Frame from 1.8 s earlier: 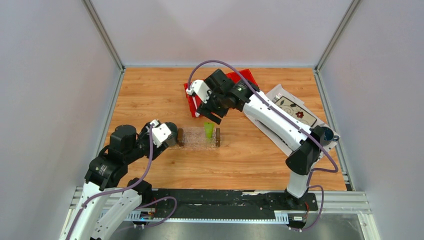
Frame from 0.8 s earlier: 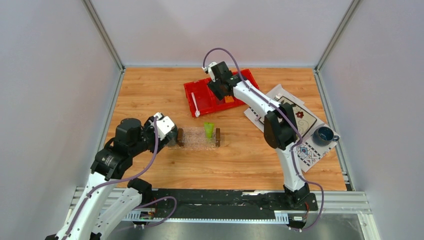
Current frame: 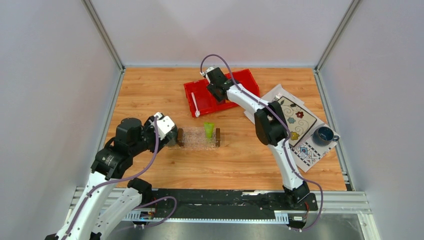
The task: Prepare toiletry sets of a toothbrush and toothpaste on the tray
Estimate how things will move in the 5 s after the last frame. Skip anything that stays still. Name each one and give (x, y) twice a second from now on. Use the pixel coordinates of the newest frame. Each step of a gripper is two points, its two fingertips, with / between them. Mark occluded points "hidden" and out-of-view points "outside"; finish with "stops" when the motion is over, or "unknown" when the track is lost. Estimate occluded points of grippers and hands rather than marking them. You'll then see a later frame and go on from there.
orange toothpaste tube: (227, 95) (227, 95) (227, 95) (227, 95) (226, 93) (226, 84) (221, 93) (211, 118) (207, 130) (205, 130) hidden
robot's left gripper: (159, 128)/(168, 138) (160, 128)/(168, 138) (160, 128)/(168, 138) (160, 128)/(168, 138) (160, 128)/(168, 138) (159, 125)/(168, 135) (165, 114)/(173, 126) (173, 109)/(182, 127) (191, 121)/(193, 142) (197, 124)/(198, 138) (197, 129)/(198, 136)
robot's right gripper: (223, 96)/(230, 89) (223, 98)/(229, 93) (223, 98)/(229, 94) (224, 98)/(228, 95) (224, 98)/(227, 96) (224, 88)/(227, 86) (224, 85)/(226, 83) (213, 123)/(214, 120) (208, 134)/(209, 131) (204, 135)/(204, 132) (204, 135)/(204, 133)

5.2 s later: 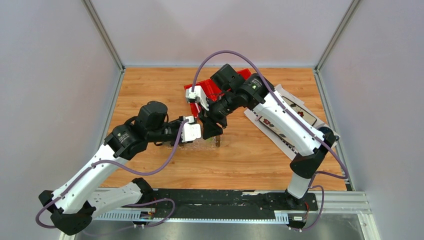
orange toothpaste tube: hidden (198, 122) (194, 99) (197, 82) (199, 83) (200, 85) (200, 85) (198, 89) (201, 92) stops
robot's left gripper: (196, 129)/(196, 136) (190, 124)/(193, 131) (191, 103)/(195, 109) (200, 95)/(201, 99) (202, 98)/(202, 102) (203, 98)/(203, 102) (203, 98)/(204, 102) (203, 102)/(204, 106) (207, 106)/(208, 111) stops
robot's right gripper: (204, 137)/(204, 130) (214, 123)/(217, 106) (224, 104)/(229, 88) (215, 102)/(215, 87) (214, 95)/(212, 80) (201, 94)/(201, 80) (191, 95)/(190, 90) (192, 97)/(192, 95) (195, 101)/(195, 98) (196, 102)/(196, 99) (193, 98)/(194, 90)

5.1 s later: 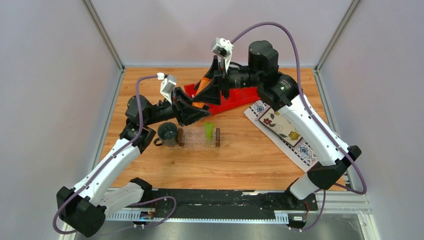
orange toothpaste tube: (201, 93) (199, 92) (197, 90) (195, 89) (194, 89) (199, 93) (209, 102) (208, 113) (203, 122) (201, 125) (201, 127)
robot's left gripper: (209, 107)/(210, 111) (206, 103)/(207, 108) (206, 104)/(206, 108) (205, 101)/(205, 106) (204, 102)/(205, 107) (201, 102)/(205, 114) (188, 99)/(193, 117) (195, 95)/(200, 111) (196, 97)/(200, 113) (195, 107)/(198, 121) (196, 113)/(199, 124)
robot's right gripper: (193, 99)/(194, 89) (192, 100)/(194, 87) (192, 97)/(193, 91) (189, 100)/(189, 95) (188, 99)/(188, 97) (194, 98)/(194, 95) (206, 108)/(207, 105) (204, 118)/(204, 115) (200, 126)/(200, 123) (199, 130)/(199, 127) (199, 132)/(199, 129)

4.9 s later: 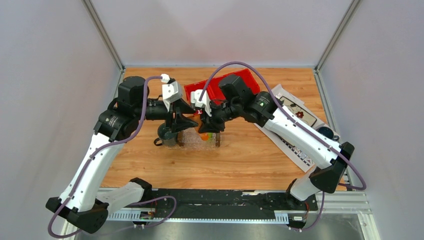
orange toothpaste tube: (201, 127) (202, 127) (198, 126) (193, 124) (193, 123) (195, 124) (196, 127) stops
robot's left gripper: (196, 112)/(198, 124) (199, 120)/(199, 121) (198, 121)/(198, 121) (192, 118)/(192, 118) (192, 118)/(192, 118) (194, 119)/(194, 119) (195, 121)/(195, 121) stops
robot's right gripper: (199, 131)/(199, 128) (199, 132)/(199, 129) (200, 134)/(201, 121) (214, 118)/(218, 103) (239, 112)/(247, 99) stops

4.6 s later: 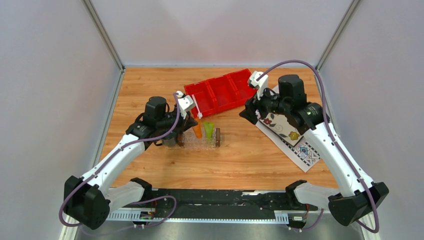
robot's left gripper: (197, 122)/(197, 122) (196, 122)/(196, 122) (197, 122)/(197, 122) (197, 122)/(197, 122) (197, 123)/(197, 123) (198, 124)/(198, 124) (199, 125)/(199, 125) (199, 127)/(199, 127) (200, 128)/(200, 128) (199, 127)/(200, 129) (198, 128)/(199, 132)

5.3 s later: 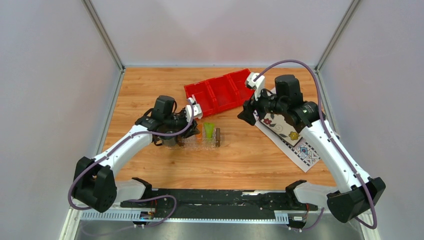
robot's left gripper: (197, 125)/(200, 132) (197, 123)/(199, 129) (198, 129)/(198, 130) (198, 127)/(198, 129) (196, 123)/(197, 131) (185, 108)/(189, 118) (177, 116)/(182, 126) (175, 120)/(180, 130) stops
robot's right gripper: (238, 116)/(246, 104) (238, 116)/(246, 104) (238, 116)/(246, 104) (237, 117)/(245, 104) (236, 118)/(243, 107) (224, 121)/(230, 109) (210, 128)/(212, 117) (209, 128)/(210, 121) (210, 127)/(210, 124) (211, 128)/(210, 125) (211, 128)/(211, 120)

